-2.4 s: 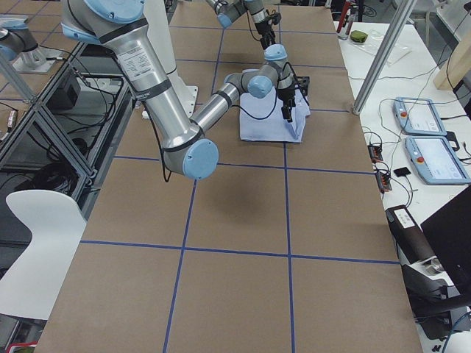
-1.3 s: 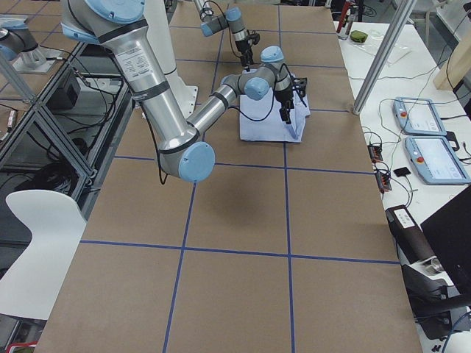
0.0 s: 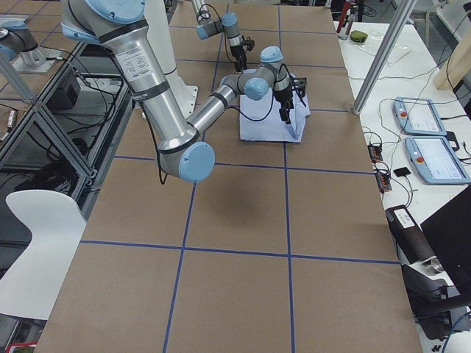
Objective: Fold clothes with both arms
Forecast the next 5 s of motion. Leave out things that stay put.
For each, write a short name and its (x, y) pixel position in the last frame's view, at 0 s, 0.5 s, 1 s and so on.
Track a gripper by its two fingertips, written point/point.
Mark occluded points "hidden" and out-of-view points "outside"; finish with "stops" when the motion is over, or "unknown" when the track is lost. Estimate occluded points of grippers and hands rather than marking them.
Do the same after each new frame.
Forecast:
light blue shirt: (273, 107) (273, 107) (273, 106) (272, 105) (273, 101) (284, 99) (288, 99) (291, 99) stops
robot's left gripper: (246, 71)/(242, 77) (246, 72)/(243, 78) (245, 75)/(244, 77) (251, 72)/(251, 72) (274, 67)/(274, 68) (306, 74)/(306, 74) (315, 73)/(315, 74) (306, 56)/(304, 62) (299, 51)/(295, 57) (294, 58)/(291, 64) (292, 61)/(289, 68)
robot's right gripper: (292, 110)/(289, 124) (291, 110)/(289, 124) (291, 109)/(289, 123) (291, 109)/(288, 123) (289, 109)/(286, 123) (288, 109)/(285, 122) (285, 107)/(282, 121) (280, 103)/(275, 116) (277, 109)/(270, 122) (278, 109)/(270, 122) (273, 113)/(264, 125)

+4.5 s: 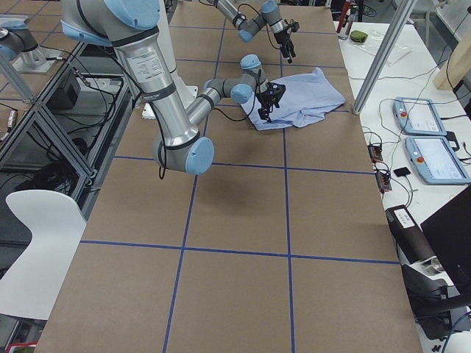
robot's left gripper: (294, 58)/(291, 63) (292, 61)/(289, 67) (292, 61)/(288, 68) (292, 61)/(289, 67) (292, 61)/(288, 67) (291, 61)/(288, 67) (291, 61)/(288, 67) (291, 60)/(287, 66) (282, 60)/(278, 64) (252, 64)/(251, 64) (230, 78)/(233, 77)
robot's right gripper: (278, 109)/(270, 122) (274, 113)/(265, 125) (267, 116)/(258, 127) (265, 120)/(257, 131) (263, 121)/(257, 130) (262, 122)/(258, 128) (260, 125)/(260, 126) (257, 117)/(257, 117) (247, 102)/(247, 103) (247, 99)/(247, 99) (248, 96)/(248, 97)

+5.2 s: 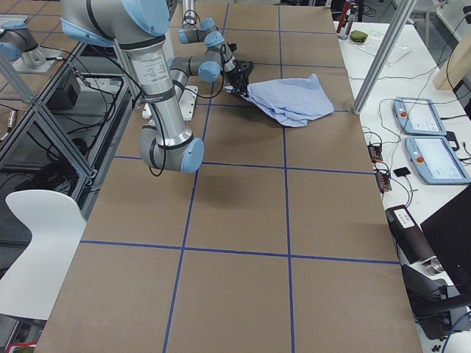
light blue shirt: (286, 99) (286, 99) (286, 99) (279, 99) (268, 98) (257, 97) (257, 98) (260, 100) (263, 101) (265, 102) (267, 103)
robot's left gripper: (229, 83)/(232, 81) (228, 91)/(232, 90) (229, 90)/(232, 89) (227, 78)/(227, 77) (221, 60)/(221, 60) (227, 46)/(227, 46) (250, 53)/(250, 53) (269, 63)/(269, 63) (278, 74)/(278, 74) (280, 78)/(280, 78) (285, 77)/(286, 79)
robot's right gripper: (248, 96)/(248, 97) (249, 96)/(248, 97) (249, 96)/(248, 97) (247, 94)/(247, 95) (230, 82)/(230, 83) (228, 79)/(228, 79) (246, 87)/(246, 88) (266, 96)/(266, 97) (279, 101)/(278, 102) (285, 105)/(285, 105) (289, 104)/(287, 109)

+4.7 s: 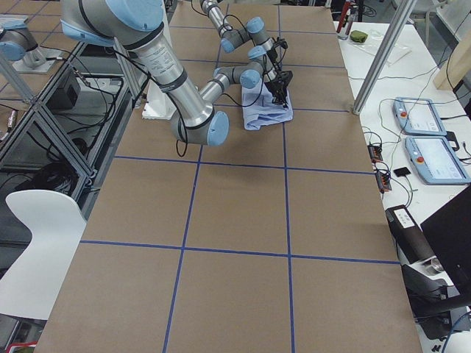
robot's left gripper: (282, 80)/(282, 80) (287, 68)/(287, 73) (286, 60)/(284, 66) (285, 58)/(283, 64) (283, 51)/(280, 56) (281, 49)/(279, 54) (281, 49)/(277, 54) (279, 40)/(273, 46) (279, 36)/(272, 43) (280, 22)/(273, 29) outside/(274, 7)
robot's right gripper: (287, 107)/(286, 108) (290, 98)/(286, 107) (283, 96)/(278, 107) (280, 103)/(278, 113) (290, 105)/(289, 113) (298, 104)/(296, 112) (299, 103)/(297, 114) (291, 117)/(294, 129) (281, 164)/(291, 179) (246, 215)/(253, 238) (229, 232)/(232, 258)

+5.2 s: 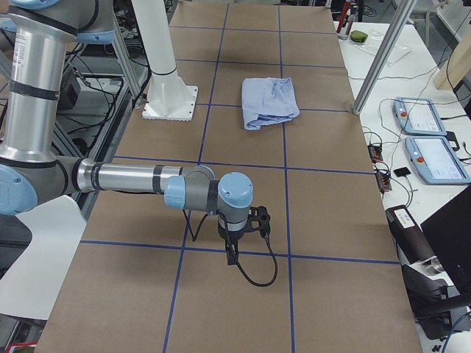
robot's left gripper: outside/(274, 0) outside outside outside stops

